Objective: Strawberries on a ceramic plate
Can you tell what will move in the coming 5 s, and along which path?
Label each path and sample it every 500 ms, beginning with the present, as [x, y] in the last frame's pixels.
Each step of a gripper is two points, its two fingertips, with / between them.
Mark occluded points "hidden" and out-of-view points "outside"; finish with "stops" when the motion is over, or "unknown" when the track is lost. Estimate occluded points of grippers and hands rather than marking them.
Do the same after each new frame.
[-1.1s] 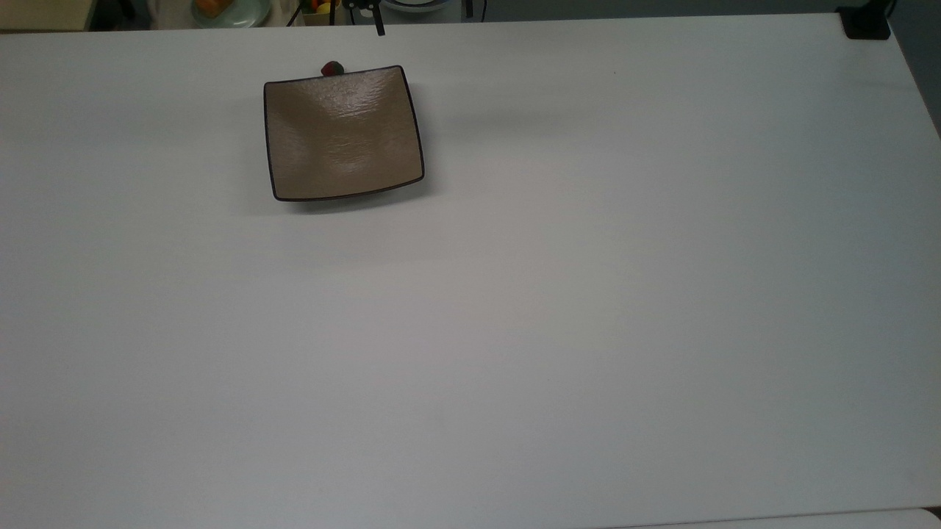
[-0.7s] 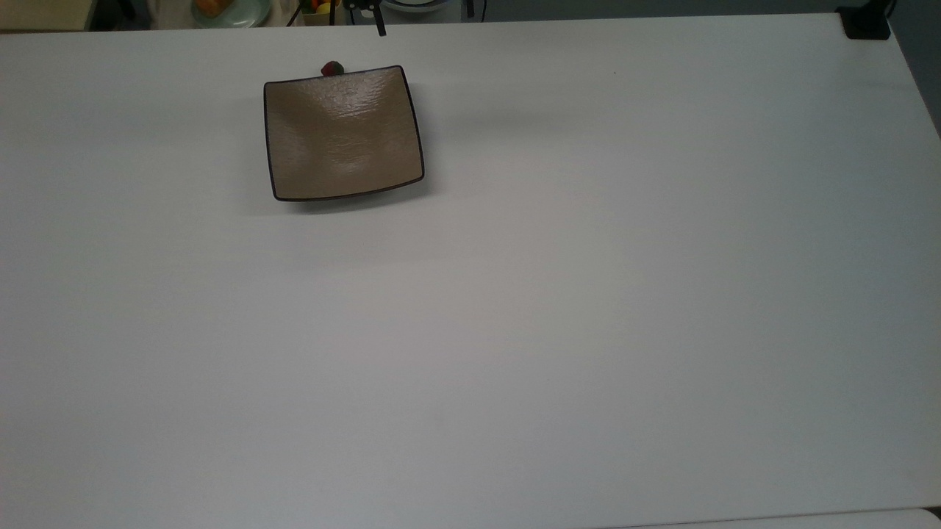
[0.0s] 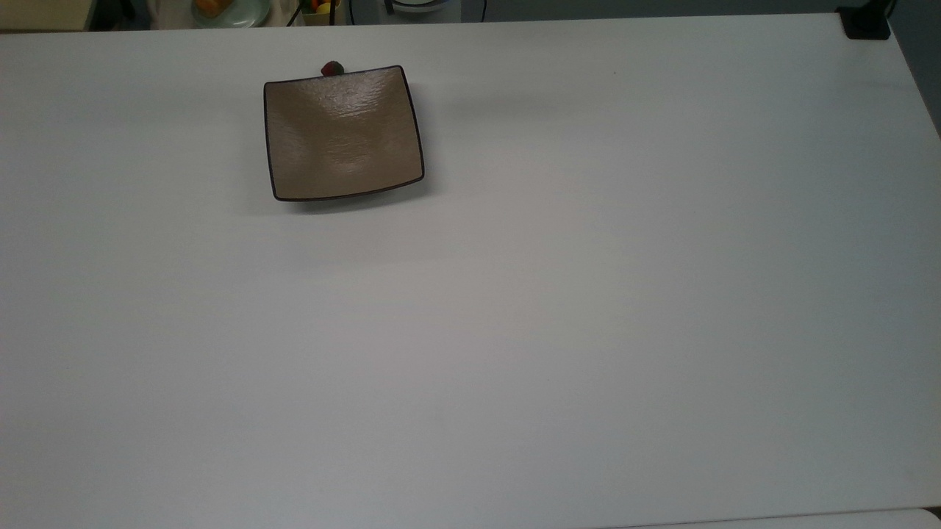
red strawberry: [334, 72] [334, 72] [334, 72] [334, 72] [334, 72] [334, 72] [334, 72] [328, 46] [321, 17] [335, 58] [335, 112]
gripper: [394, 15]/outside outside outside [316, 41]/[373, 28] [299, 71]/[352, 56] [317, 94]/[367, 78] [338, 96]/[357, 90] [339, 75]/[356, 69] [324, 38]/[344, 31] [334, 81]/[355, 75] [332, 135]/[352, 130]

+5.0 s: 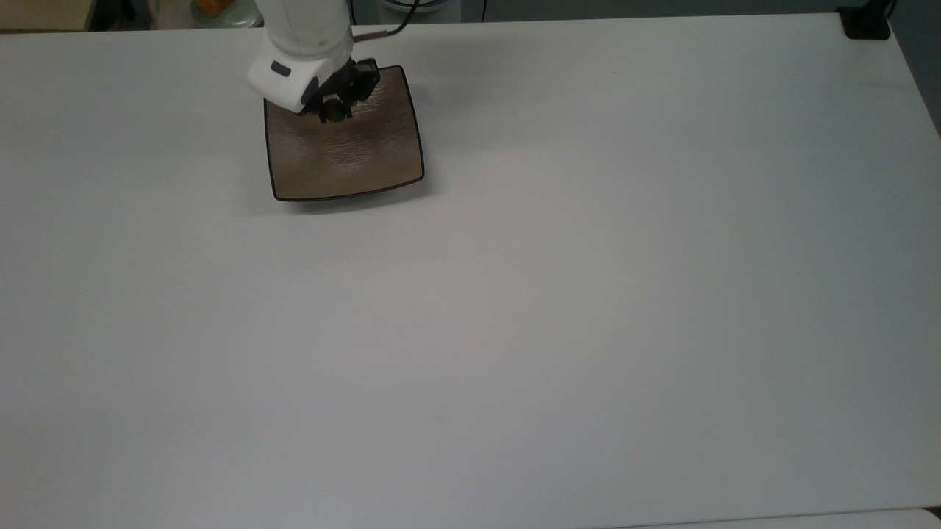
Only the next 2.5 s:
red strawberry: [335, 110] [338, 138] stops
gripper: [332, 132]/[352, 127] [336, 158]/[356, 154] [331, 159]/[389, 150] [347, 92]/[419, 91] [384, 18]/[463, 12] [415, 36]/[495, 23]

